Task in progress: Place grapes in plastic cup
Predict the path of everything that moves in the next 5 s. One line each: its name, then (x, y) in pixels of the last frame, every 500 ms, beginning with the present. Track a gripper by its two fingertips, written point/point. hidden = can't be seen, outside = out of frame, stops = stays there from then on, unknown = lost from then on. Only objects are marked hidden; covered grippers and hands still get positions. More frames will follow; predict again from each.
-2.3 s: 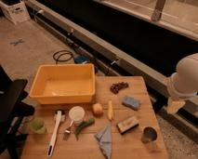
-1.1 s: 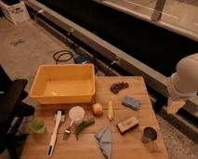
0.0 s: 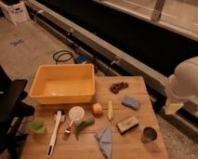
robot's right gripper: (168, 113)/(161, 84) (148, 108)/(140, 81) (143, 101)/(136, 77) (143, 101)/(136, 77) (133, 99)/(125, 78) (126, 97)/(120, 78) (122, 96)/(117, 78) (121, 96)/(116, 78) (122, 96)/(118, 78) (122, 94)/(119, 77) (120, 94)/(117, 78)

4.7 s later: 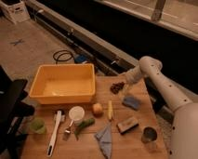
bunch of dark red grapes: (119, 88) (119, 88) (119, 88) (119, 88) (119, 87) (119, 87) (119, 87) (119, 86) (114, 82) (106, 84) (99, 88)
robot's right gripper: (122, 94)/(118, 77) (120, 94)/(116, 78) (117, 96)/(113, 81) (115, 92)/(113, 86) (115, 89)/(115, 88) (115, 89)/(115, 88) (116, 88)/(116, 87) (116, 88)/(116, 87) (112, 84)/(112, 82) (98, 85)/(98, 84) (90, 93)/(89, 92)

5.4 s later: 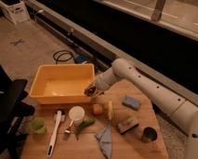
bunch of dark red grapes: (93, 91) (83, 90) (74, 89) (68, 93) (65, 100) (61, 104) (52, 107) (38, 116) (31, 122) (30, 122) (27, 124)
robot's right gripper: (90, 93)/(89, 92) (89, 88)/(88, 87) (77, 85)/(76, 84) (62, 100)/(61, 99) (61, 106)/(60, 105) (61, 106)/(59, 105) (51, 109)/(50, 108) (34, 119)/(33, 119) (30, 125)/(28, 124) (29, 125)/(28, 124) (24, 127)/(23, 126)

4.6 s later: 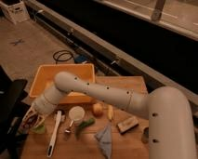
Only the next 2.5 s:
bunch of dark red grapes: (30, 122) (26, 124) (28, 123) (30, 122) (32, 124) (33, 125)
robot's right gripper: (28, 125)/(26, 124) (24, 128)/(22, 127) (24, 128)/(23, 127) (32, 131)/(19, 122) (39, 134)/(20, 118) (42, 131)/(23, 115)

